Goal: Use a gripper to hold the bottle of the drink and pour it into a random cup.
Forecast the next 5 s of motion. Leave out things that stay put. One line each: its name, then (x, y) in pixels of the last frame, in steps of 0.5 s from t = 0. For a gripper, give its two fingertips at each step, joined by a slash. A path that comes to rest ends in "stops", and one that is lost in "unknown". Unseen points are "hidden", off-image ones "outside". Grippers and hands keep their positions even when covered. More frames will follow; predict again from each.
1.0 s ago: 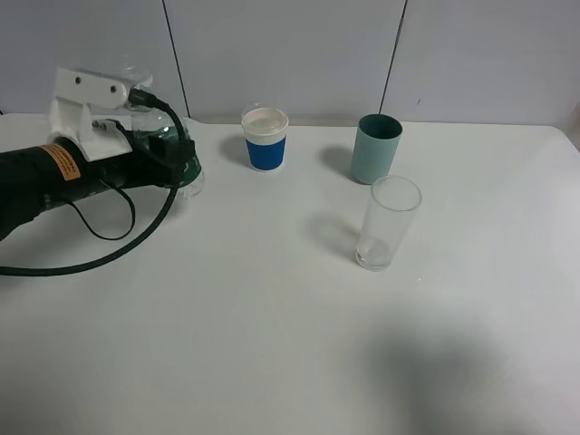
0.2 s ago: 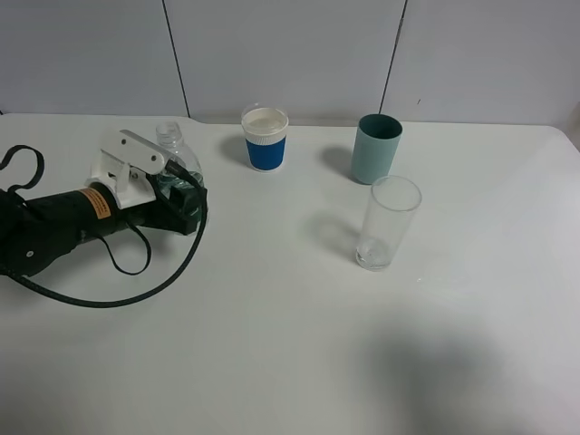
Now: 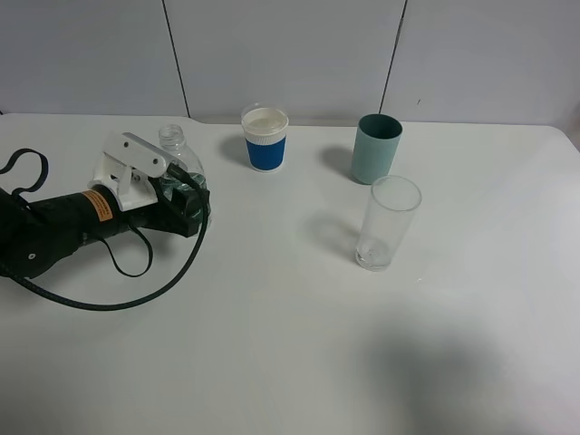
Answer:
robot gripper: (209, 194)/(174, 179) (212, 194)/(176, 178) (214, 195)/(170, 177) (201, 201)/(150, 180) (152, 196)/(93, 174) outside outside outside outside outside outside

